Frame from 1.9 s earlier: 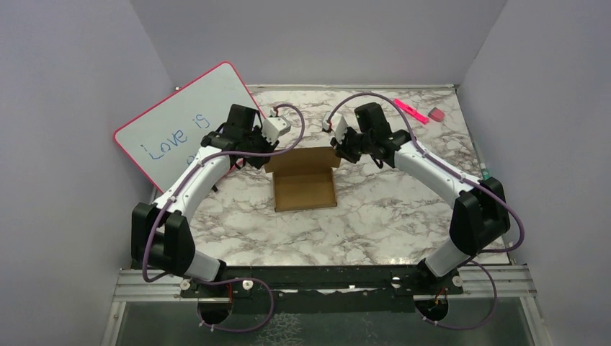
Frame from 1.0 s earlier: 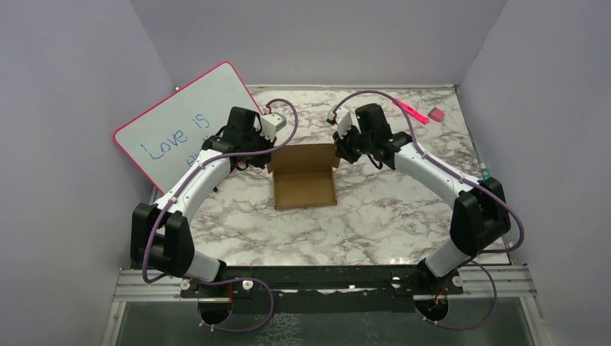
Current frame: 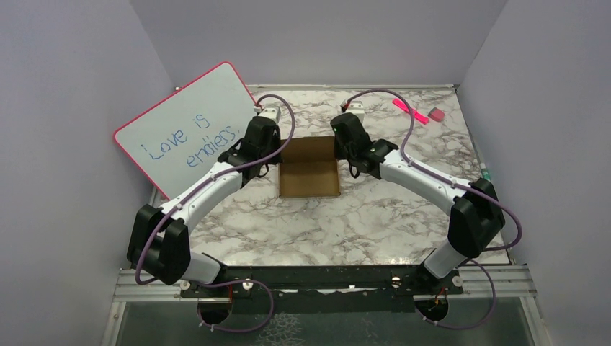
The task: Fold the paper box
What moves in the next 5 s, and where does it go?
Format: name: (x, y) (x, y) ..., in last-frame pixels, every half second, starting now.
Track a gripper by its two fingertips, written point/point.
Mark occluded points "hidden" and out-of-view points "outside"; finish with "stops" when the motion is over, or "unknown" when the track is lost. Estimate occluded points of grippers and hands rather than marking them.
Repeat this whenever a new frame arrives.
brown cardboard box: (309, 167) (308, 170) (308, 178) (307, 182) (305, 181) (306, 180) (307, 181) stops
robot's left gripper: (279, 151)/(279, 151) (281, 154)/(281, 154) (279, 165)/(279, 165) (279, 187)/(282, 186) (263, 196)/(278, 194) (262, 180)/(277, 178) (267, 177)/(275, 176) (273, 190)/(280, 188) stops
robot's right gripper: (338, 147)/(339, 147) (337, 152)/(337, 152) (336, 167)/(337, 167) (337, 186)/(345, 187) (334, 196)/(356, 195) (337, 166)/(360, 164) (329, 175)/(343, 173) (332, 186)/(341, 185) (334, 186)/(340, 185) (335, 191)/(341, 190) (336, 192)/(344, 190)

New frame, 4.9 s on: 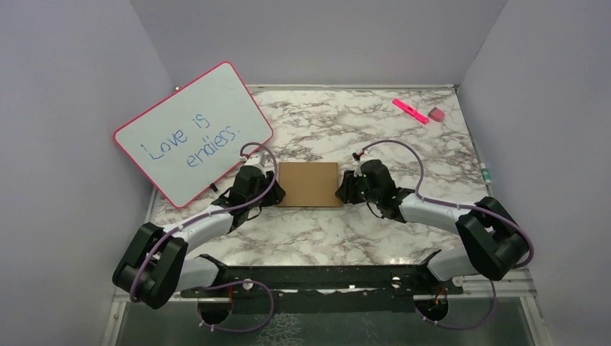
brown cardboard box: (308, 184) (308, 184) (308, 184) (308, 183) (311, 173) (311, 173) (311, 173) (311, 171) (311, 177) (311, 185) (314, 186)
robot's left gripper: (275, 192)/(284, 191) (250, 158)/(276, 157) (218, 165)/(249, 166) (212, 165)/(243, 165) (212, 165)/(243, 165) (211, 165)/(242, 165) (211, 165)/(242, 165) (211, 165)/(242, 165) (212, 164)/(243, 165) (216, 163)/(247, 165) (222, 165)/(252, 168)
robot's right gripper: (336, 193)/(343, 191) (309, 204)/(323, 187) (307, 210)/(314, 190) (305, 206)/(308, 191) (305, 194)/(305, 193) (304, 200)/(308, 185) (300, 196)/(301, 184) (301, 186)/(301, 186) (296, 181)/(296, 181) (298, 184)/(298, 184) (302, 177)/(302, 175)

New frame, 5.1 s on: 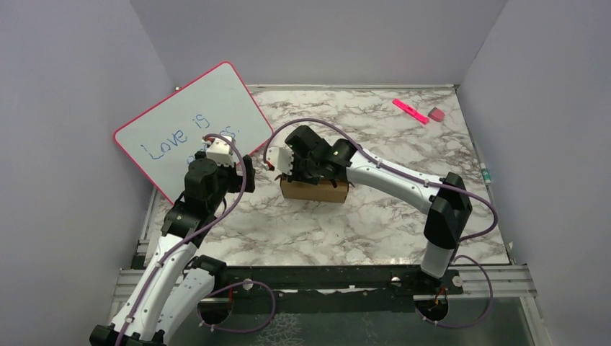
robot's left gripper: (224, 165)/(253, 169) (237, 167)/(264, 175) (248, 171)/(272, 180) (258, 170)/(276, 178) (266, 169)/(280, 175) (274, 168)/(282, 172) (278, 170)/(282, 173) stops
robot's right gripper: (301, 179)/(302, 176) (303, 180)/(306, 164) (337, 172)/(348, 161) (352, 181)/(359, 176) (349, 179)/(353, 177) (349, 178)/(350, 178) (348, 178)/(349, 178) stops

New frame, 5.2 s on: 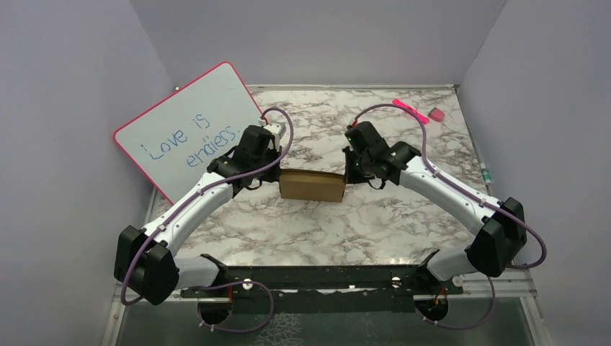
robot's left gripper: (281, 173)/(281, 173) (282, 172)/(282, 172) (281, 175)/(281, 175) (277, 178)/(287, 179) (259, 173)/(278, 169) (265, 177)/(278, 169) (274, 177)/(280, 172) stops
robot's right gripper: (345, 180)/(345, 180) (345, 179)/(345, 179) (344, 180)/(344, 180) (339, 182)/(345, 181) (338, 171)/(356, 171) (342, 173)/(355, 178) (340, 178)/(348, 182) (339, 183)/(347, 187) (347, 167)/(357, 173) (343, 174)/(349, 178) (346, 179)/(349, 181)

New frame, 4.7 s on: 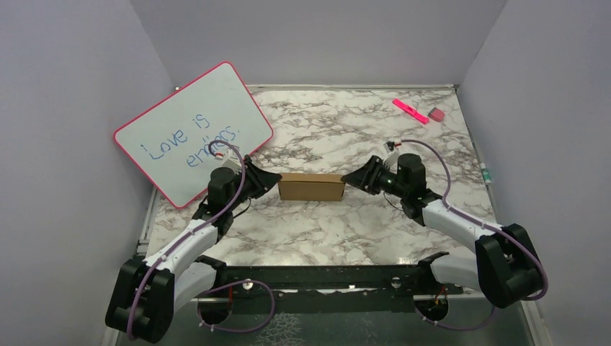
brown cardboard box: (311, 186) (312, 186) (312, 186) (313, 186) (313, 186) (313, 186) (313, 186) (315, 185) (322, 179) stops
robot's left gripper: (276, 177)/(280, 176) (277, 178)/(280, 176) (278, 178)/(280, 176) (278, 178)/(280, 176) (271, 180)/(280, 171) (231, 157)/(257, 155) (210, 172)/(240, 168) stops
robot's right gripper: (344, 178)/(349, 181) (345, 179)/(348, 180) (345, 178)/(348, 179) (346, 178)/(348, 179) (343, 162)/(353, 163) (321, 175)/(332, 157) (309, 188)/(315, 163) (307, 186)/(308, 174) (320, 180)/(320, 172) (318, 198)/(318, 176) (315, 193)/(328, 167)

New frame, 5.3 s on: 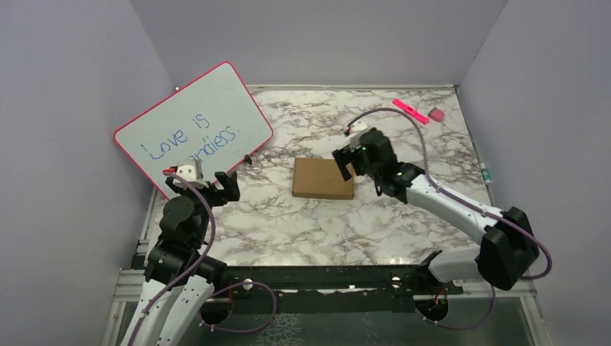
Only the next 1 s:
robot's left gripper: (203, 173)/(234, 171) (185, 180)/(216, 175) (177, 182)/(207, 173)
robot's right gripper: (341, 164)/(365, 149) (401, 153)/(431, 156) (413, 161)/(442, 166)

